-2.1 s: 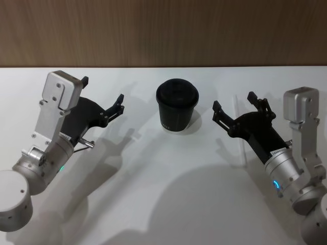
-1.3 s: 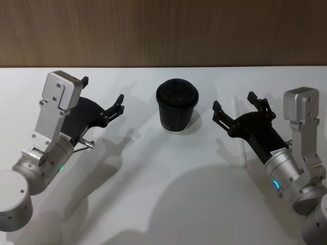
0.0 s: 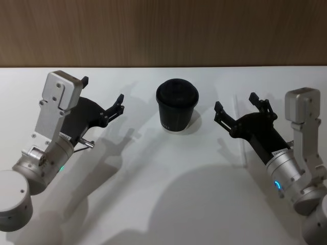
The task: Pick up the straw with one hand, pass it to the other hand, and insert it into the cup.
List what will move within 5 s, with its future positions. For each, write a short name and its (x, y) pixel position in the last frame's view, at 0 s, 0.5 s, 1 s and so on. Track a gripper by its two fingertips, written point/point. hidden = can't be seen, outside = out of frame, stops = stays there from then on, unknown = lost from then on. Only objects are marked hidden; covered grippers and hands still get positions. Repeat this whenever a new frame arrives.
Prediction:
robot's right gripper: (218, 104)/(252, 95) (223, 112)/(256, 105) (225, 121)/(257, 113) (226, 129)/(257, 120) (228, 134)/(258, 125) (227, 136)/(256, 127) (227, 139)/(256, 130) (228, 140)/(254, 131) (230, 140)/(251, 132) (231, 139)/(250, 132) (232, 139)/(249, 133)

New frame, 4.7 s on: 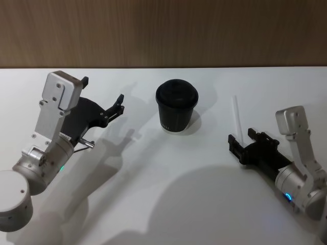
translucent white straw: (240, 131) (240, 131) (240, 131) (240, 131) (239, 131) (237, 131) (236, 130) (236, 129) (236, 114) (236, 100) (233, 89)
robot's right gripper: (232, 139)/(249, 133) (233, 139)/(248, 134) (235, 139)/(247, 135) (236, 138)/(246, 135) (238, 138)/(245, 136) (239, 138)/(244, 137) (241, 138)/(243, 137) (242, 137)/(243, 137) (245, 128)/(246, 128) (247, 112)/(249, 111) (247, 102)/(248, 101)

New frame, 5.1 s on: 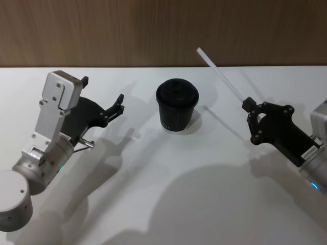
translucent white straw: (232, 88) (217, 81) (203, 76) (196, 74) (194, 73) stops
robot's left gripper: (87, 78)/(121, 96) (87, 78)/(120, 96) (87, 78)/(120, 96) (92, 75)/(126, 94) (107, 61)/(140, 83) (128, 48)/(160, 69) (138, 49)/(168, 64) (148, 60)/(175, 67) (160, 70)/(182, 70) (165, 68)/(183, 64) (169, 62)/(186, 56)
robot's right gripper: (246, 101)/(247, 100) (234, 96)/(236, 94) (220, 91)/(221, 90) (215, 90)/(216, 89) stops

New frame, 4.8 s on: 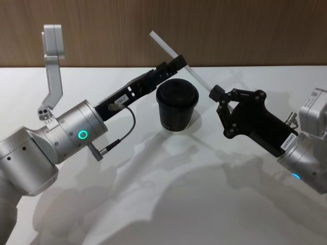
translucent white straw: (193, 73) (193, 73) (193, 73) (193, 73) (193, 74) (192, 75) (192, 75) (197, 72) (197, 64) (188, 53) (175, 44)
robot's left gripper: (167, 65)/(184, 59) (172, 59)/(189, 53) (176, 57)/(189, 52) (180, 55)/(184, 54) (180, 56)/(181, 55) (180, 56)/(180, 55) (180, 56)/(181, 55) (186, 51)/(187, 51) (188, 42)/(189, 42) (179, 32)/(180, 32) (166, 21)/(167, 21)
robot's right gripper: (213, 90)/(214, 88) (213, 90)/(214, 88) (213, 90)/(214, 88) (213, 90)/(214, 88) (213, 90)/(214, 88) (208, 92)/(216, 83) (200, 99)/(221, 75) (197, 104)/(226, 72) stops

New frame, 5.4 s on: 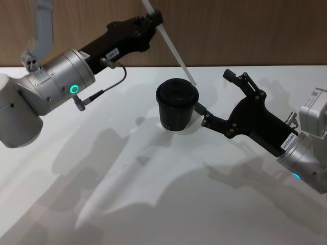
translucent white straw: (167, 38) (162, 36) (160, 35) (161, 37) (158, 38) (158, 38) (161, 40) (163, 41) (160, 38) stops
robot's left gripper: (158, 14)/(159, 15) (154, 13)/(156, 14) (154, 14)/(155, 14) (156, 17)/(157, 17) (153, 17)/(155, 18) (153, 18)/(155, 18) (158, 21)/(159, 22) (160, 22)/(161, 23) (156, 17)/(158, 18) stops

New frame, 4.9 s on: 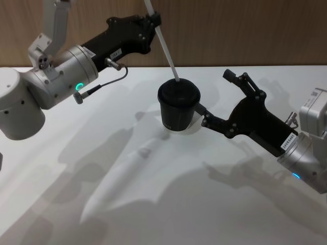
translucent white straw: (160, 36) (162, 38) (164, 42) (166, 48) (171, 54) (179, 67) stops
robot's left gripper: (156, 15)/(158, 16) (158, 17)/(160, 18) (161, 22)/(162, 23) (163, 27)/(165, 28) (168, 33)/(170, 34) (169, 34)/(176, 38) (164, 32)/(184, 41) (160, 33)/(188, 46) (160, 38)/(188, 52) (160, 40)/(188, 54) (161, 41)/(188, 55)
robot's right gripper: (197, 104)/(226, 72) (197, 104)/(226, 72) (197, 104)/(226, 72) (197, 104)/(226, 72) (197, 104)/(226, 72) (197, 104)/(226, 72) (197, 104)/(226, 72) (202, 83)/(233, 54) (211, 43)/(246, 20) (210, 33)/(245, 14) (209, 30)/(244, 12)

